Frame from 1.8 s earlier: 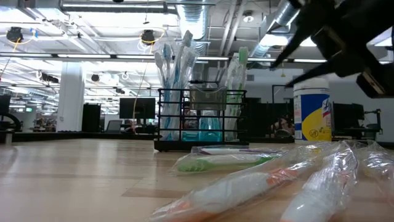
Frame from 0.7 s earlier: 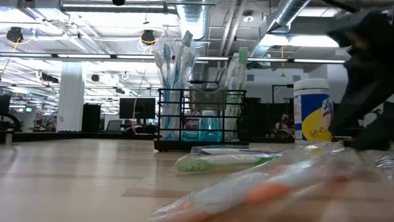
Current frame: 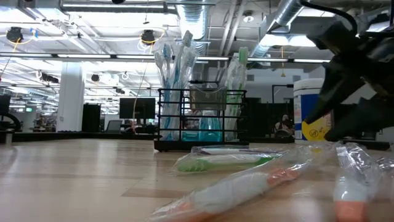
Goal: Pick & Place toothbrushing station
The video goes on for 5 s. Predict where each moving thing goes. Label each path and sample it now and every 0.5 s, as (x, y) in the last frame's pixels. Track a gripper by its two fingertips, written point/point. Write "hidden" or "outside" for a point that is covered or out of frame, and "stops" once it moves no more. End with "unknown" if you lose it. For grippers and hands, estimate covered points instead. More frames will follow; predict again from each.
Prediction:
wrapped green toothbrush: (241, 161) (241, 161) (241, 161) (241, 161) (241, 161) (241, 161) (245, 159) (232, 70) (228, 20) (233, 24) (239, 29)
wrapped orange toothbrush: (245, 187) (245, 187) (238, 183) (236, 183) (236, 183) (236, 183) (236, 183) (238, 184) stops
wrapped orange toothbrush: (352, 184) (321, 163) (318, 186) (318, 188) (318, 188) (318, 188) (318, 188) (320, 189) stops
wrapped orange toothbrush: (388, 169) (388, 168) (388, 204) (383, 204) stops
robot's right gripper: (307, 120)/(324, 135) (322, 145)/(343, 161) (392, 127)/outside (311, 112)/(331, 127) (324, 132)/(345, 145) (304, 144)/(324, 159) (292, 147)/(297, 151) (254, 61)/(254, 61) outside outside outside

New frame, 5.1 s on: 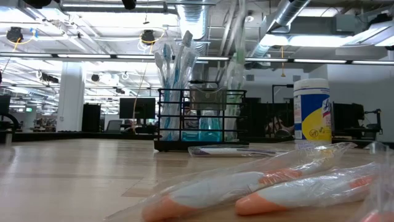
wrapped green toothbrush: (240, 30) (231, 39) (222, 49) (227, 52) (226, 61) (223, 60) (225, 63) (229, 79) (231, 83) (229, 92) (228, 100)
robot's right gripper: outside (230, 8)/(230, 8) (220, 15)/(220, 15) (225, 17)/(225, 17) (224, 26)/(224, 26) (222, 28)/(222, 28) (226, 29)/(226, 29) (231, 41)/(231, 41) (232, 48)/(232, 48) (231, 2)/(235, 16) outside

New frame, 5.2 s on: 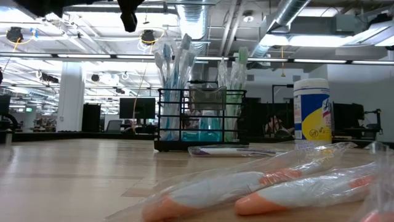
robot's left gripper: outside outside outside (179, 5)/outside (166, 46)/(163, 33) (193, 5)/outside outside outside outside (191, 4)/outside (191, 5)/outside
robot's right gripper: outside outside outside outside outside/(253, 9) (283, 11)/(293, 21) (343, 71)/(346, 79) (317, 92)/(319, 107) (294, 95)/(296, 108) (329, 147)/(316, 153) (295, 145)/(289, 149)

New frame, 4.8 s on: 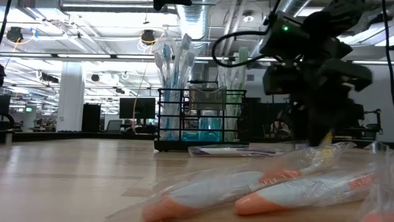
wrapped purple toothbrush: (249, 150) (254, 150) (270, 102) (253, 40) hidden hidden (177, 7) hidden hidden hidden hidden
robot's left gripper: (191, 4)/outside (191, 5)/outside (193, 2)/outside outside outside (181, 13)/outside (187, 15)/outside (191, 12)/outside (193, 8)/outside (193, 7)/outside (193, 3)/(193, 2)
robot's right gripper: (309, 146)/(296, 153) (296, 146)/(295, 146) (342, 88)/(342, 88) (306, 27)/(306, 27) (252, 21)/(252, 21) (221, 19)/(221, 19) (208, 9)/(208, 9) (202, 3)/(202, 3) outside stops

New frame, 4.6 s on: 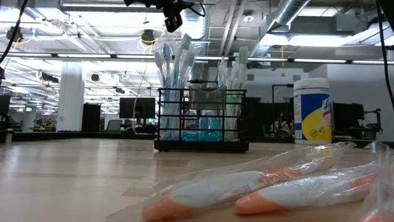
wrapped purple toothbrush: hidden hidden hidden (185, 2) (168, 26) (163, 43) (166, 55) (170, 69) (170, 75) (170, 81) (170, 80)
robot's left gripper: (193, 5)/outside (193, 2)/(193, 1) (192, 7)/(192, 7) outside outside (160, 19)/(160, 19) (170, 27)/(170, 26) (174, 36)/(174, 35) (180, 54)/(180, 54) (182, 75)/(182, 74) (182, 84)/(182, 76)

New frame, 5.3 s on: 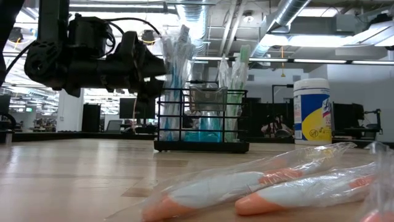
wrapped orange toothbrush: (321, 190) (321, 190) (321, 190) (321, 190) (321, 190) (321, 190) (318, 179) (317, 148) (326, 110) (311, 42) hidden
wrapped orange toothbrush: (383, 204) (383, 204) (383, 204) (383, 204) (383, 204) (383, 204) (382, 204) (377, 202) (369, 199) stops
robot's left gripper: (182, 85)/(182, 69) (179, 63)/(178, 48) outside outside outside outside outside outside outside outside outside
robot's right gripper: outside outside outside outside/(302, 7) (319, 60)/(317, 79) outside outside outside outside outside outside

